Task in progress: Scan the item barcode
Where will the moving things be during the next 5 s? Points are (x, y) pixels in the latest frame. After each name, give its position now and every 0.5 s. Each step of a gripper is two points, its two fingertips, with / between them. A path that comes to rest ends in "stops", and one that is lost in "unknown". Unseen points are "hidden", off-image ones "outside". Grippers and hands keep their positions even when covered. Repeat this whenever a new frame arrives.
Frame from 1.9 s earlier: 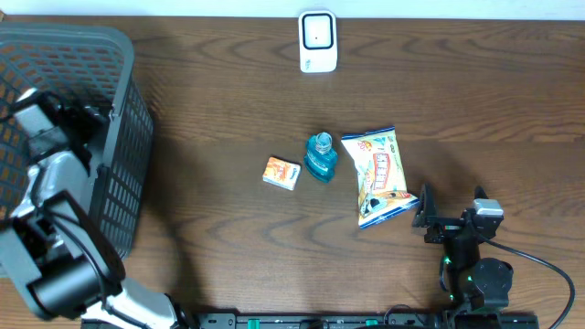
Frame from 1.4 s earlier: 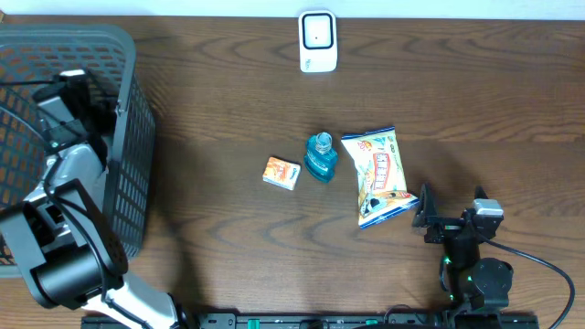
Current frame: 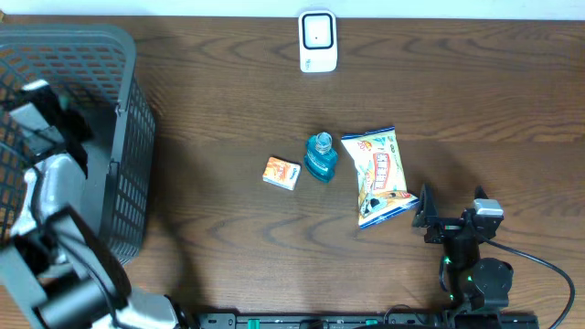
teal wipes packet: (71, 119) (58, 95) (127, 120) (244, 194) (252, 183) (254, 171) stops
robot's left gripper: (50, 124)/(64, 118) outside/(10, 79) (157, 102)/(168, 100) (247, 190)/(255, 191) (248, 169)/(256, 166) (238, 162)/(273, 147) (129, 67)/(192, 66) (67, 64)/(152, 61) (35, 167)/(129, 164) (37, 251)/(136, 254) (12, 267)/(119, 262)
robot's right gripper: (426, 185)/(475, 187) (426, 185)/(475, 187) (426, 185)/(475, 187) (426, 185)/(475, 187) (426, 185)/(475, 187) (426, 185)/(475, 187) (426, 185)/(475, 187) (426, 185)/(475, 187) (389, 202)/(417, 189) (368, 235)/(388, 209) (377, 200)/(412, 177)

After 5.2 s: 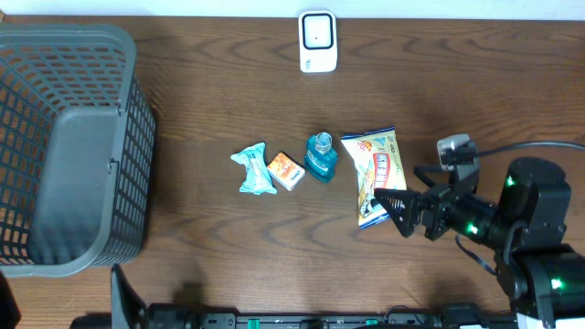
robot's left gripper: outside/(112, 263) (1, 265)/(113, 259) (60, 213)/(150, 220) (137, 176)/(195, 182) (160, 179)/(210, 185) (168, 186)/(215, 191) (175, 203)/(219, 206) (178, 217)/(222, 219) stops
robot's right gripper: (376, 191)/(413, 170) (365, 190)/(401, 170) (319, 179)/(363, 155) (312, 141)/(357, 121) (308, 159)/(343, 138) (314, 153)/(329, 144) (313, 167)/(333, 165) (315, 167)/(329, 169) (298, 160)/(332, 183) (288, 170)/(327, 196) (289, 161)/(331, 163)

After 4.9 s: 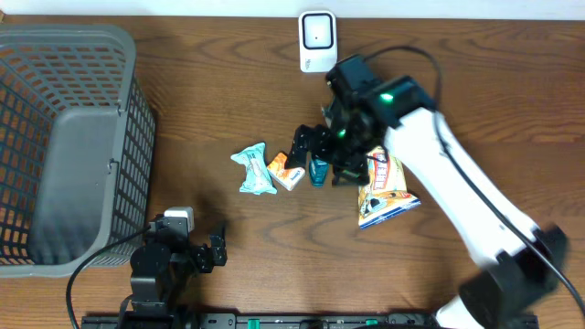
blue mouthwash bottle: (319, 162) (319, 162) (319, 162) (319, 162) (320, 161) (324, 156) (329, 149) (332, 150) (330, 158) stops
robot's right gripper: (287, 165)/(330, 180) (320, 176)/(345, 133) (321, 174)/(335, 132) (319, 169)/(330, 128) (320, 167)/(327, 140) (321, 161)/(337, 139) (321, 149)/(350, 142) (319, 154)/(351, 154) (313, 159)/(358, 157) (311, 144)/(354, 121) (326, 156)/(342, 112)

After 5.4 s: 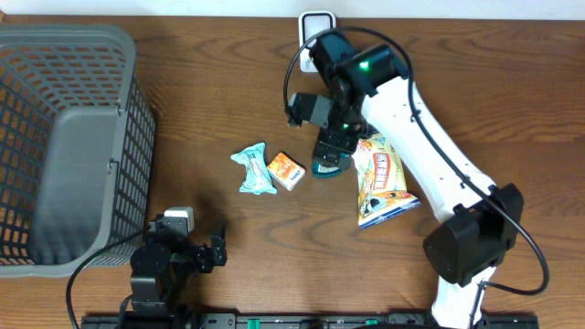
blue mouthwash bottle: (330, 158) (330, 158) (330, 154) (331, 156) (316, 193) (347, 175) (368, 163) (374, 159) (367, 129) hidden (340, 38)
robot's right gripper: (326, 165)/(338, 122) (327, 170)/(339, 130) (325, 159)/(332, 139) (324, 159)/(331, 149) (313, 185)/(319, 179) (352, 151)/(357, 144) (387, 169)/(392, 155) (380, 166)/(385, 152) (365, 120)/(372, 107) (323, 59)/(335, 48) (327, 27)/(337, 21)

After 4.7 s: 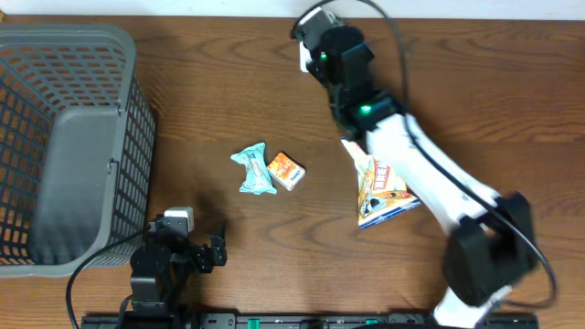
blue mouthwash bottle: hidden (337, 35) (332, 20) (393, 22) (557, 62) hidden (578, 154) hidden hidden (578, 154) (578, 154)
robot's right gripper: (328, 33)/(341, 24) (317, 34)/(325, 27) (311, 13)/(319, 7) outside (566, 39)/(574, 38) outside (571, 127)/outside (532, 29)/(583, 45) (332, 139)/(375, 129) (356, 182)/(393, 168) (374, 174)/(384, 171)

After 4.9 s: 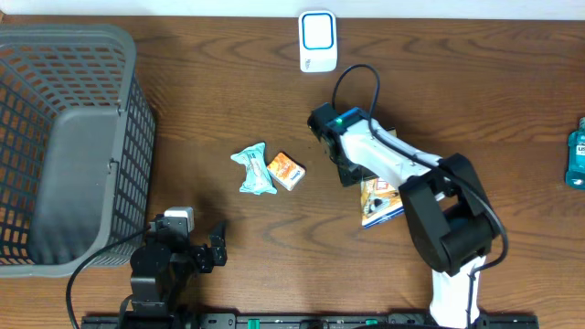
yellow snack bag: (381, 177) (363, 161) (333, 143) (316, 142) (318, 164) (358, 142) (362, 44) (359, 41) (398, 60) (497, 109) (556, 139)
robot's right gripper: (364, 175)/(389, 169) (344, 165)/(344, 165) (317, 135)/(317, 135) (312, 146)/(312, 146) (316, 171)/(316, 171) (351, 140)/(351, 140) (351, 55)/(351, 55) (342, 42)/(342, 42) (372, 61)/(372, 61) (550, 105)/(550, 105) (520, 102)/(565, 119)

